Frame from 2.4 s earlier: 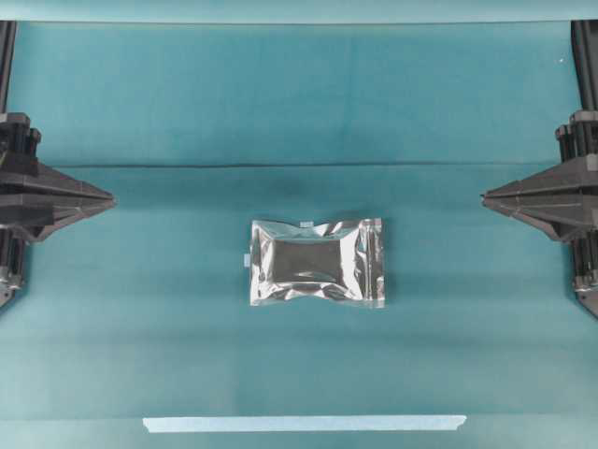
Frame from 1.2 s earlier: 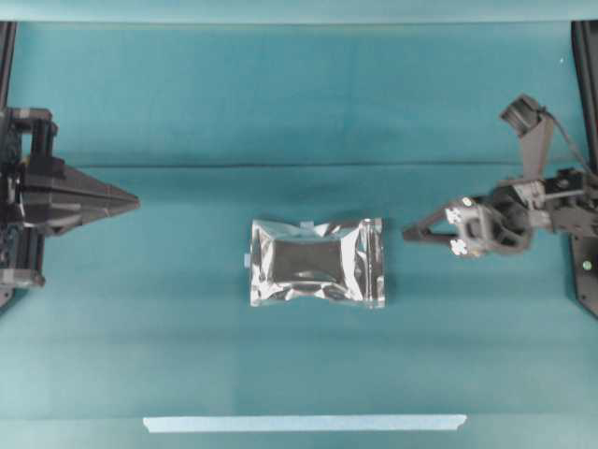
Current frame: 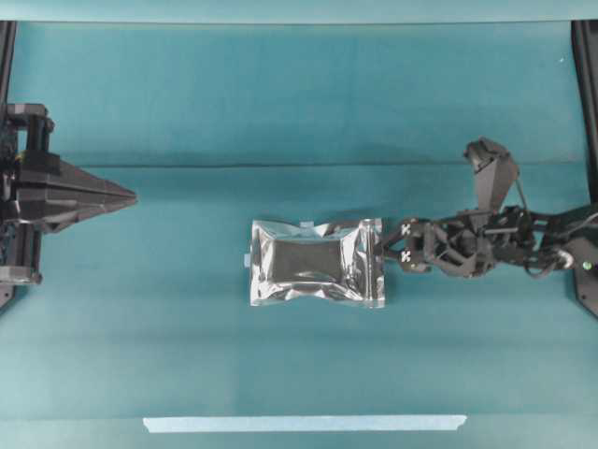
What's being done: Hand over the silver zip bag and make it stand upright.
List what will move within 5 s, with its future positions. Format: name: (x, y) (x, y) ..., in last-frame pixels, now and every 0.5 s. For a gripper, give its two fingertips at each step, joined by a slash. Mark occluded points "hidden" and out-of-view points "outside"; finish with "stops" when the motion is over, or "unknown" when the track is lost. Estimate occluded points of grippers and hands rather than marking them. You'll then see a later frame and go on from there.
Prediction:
silver zip bag: (317, 263) (317, 263) (317, 263) (317, 263) (317, 262) (315, 262) (309, 264) (315, 259) (322, 254) (320, 250) (315, 246)
left gripper: (136, 195)/(136, 200) (136, 195)/(136, 200) (136, 195)/(136, 200) (136, 194)/(136, 199) (136, 194)/(136, 198) (135, 194)/(135, 198) (133, 195)/(133, 200) (137, 197)/(137, 202) (142, 199)/(142, 205) (151, 204)/(151, 210) (171, 208)/(171, 213)
right gripper: (382, 246)/(385, 254) (366, 255)/(372, 259) (348, 257)/(356, 261) (343, 258)/(351, 261) (342, 259)/(346, 262) (340, 257)/(343, 260) (331, 250)/(333, 253) (321, 243)/(323, 248) (311, 237)/(313, 242) (305, 232)/(306, 237) (302, 228)/(303, 233)

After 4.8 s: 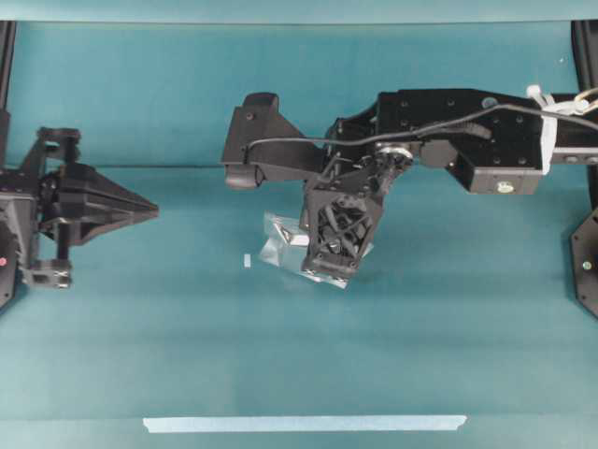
silver zip bag: (316, 248) (315, 243) (314, 240) (315, 241) (312, 242) (312, 241) (309, 240) stops
left gripper: (158, 208)/(158, 213) (185, 208)/(185, 214) (190, 209)/(190, 222) (183, 204)/(186, 252) (188, 208)/(192, 256) (195, 212)/(199, 260) (226, 228)/(229, 275) (259, 225)/(264, 270) (293, 222)/(299, 264) (307, 223)/(313, 260) (307, 228)/(313, 256)

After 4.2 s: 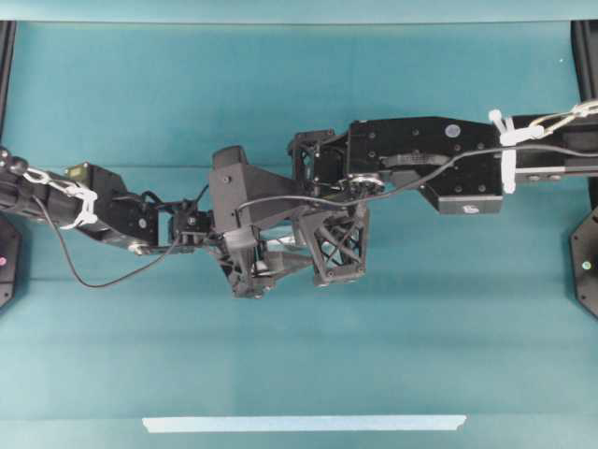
left gripper: (306, 221)/(313, 262) (307, 225)/(313, 258) (307, 229)/(312, 255) (307, 234)/(312, 252) stops
right gripper: (293, 233)/(294, 238) (293, 232)/(294, 237) (293, 230)/(294, 236) (293, 229)/(294, 235) (280, 196)/(289, 250) (272, 186)/(279, 246) (345, 178)/(342, 237) (392, 173)/(387, 233) (433, 175)/(429, 236) (435, 175)/(431, 235) (429, 170)/(424, 229)

